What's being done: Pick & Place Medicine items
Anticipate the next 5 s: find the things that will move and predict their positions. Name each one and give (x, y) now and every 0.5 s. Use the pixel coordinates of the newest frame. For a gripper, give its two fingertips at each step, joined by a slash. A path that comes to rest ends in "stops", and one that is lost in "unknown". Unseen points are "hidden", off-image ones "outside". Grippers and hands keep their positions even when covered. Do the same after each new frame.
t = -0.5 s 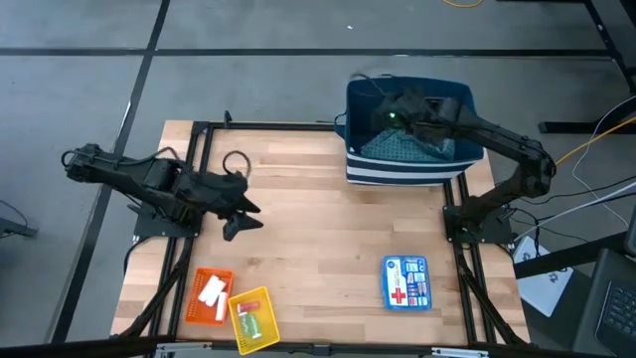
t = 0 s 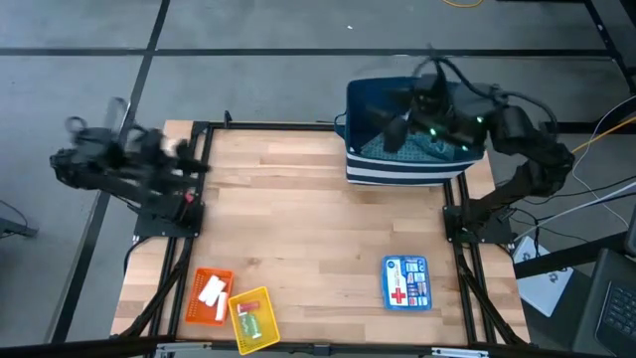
robot's left gripper: (223, 178)/(216, 192) (196, 161)/(185, 173) (191, 169)/(180, 186) (216, 186)/(207, 202) (237, 193)/(231, 208) (247, 211)/(240, 224) (251, 220)/(246, 235) (254, 227)/(249, 242) stops
robot's right gripper: (364, 103)/(382, 87) (354, 184)/(360, 155) (413, 192)/(404, 162) (425, 197)/(419, 173) (418, 208)/(411, 188) (404, 219)/(397, 202) (399, 222)/(394, 202) (394, 227)/(391, 206) (393, 235)/(388, 214) (404, 242)/(394, 221) (417, 245)/(403, 223)

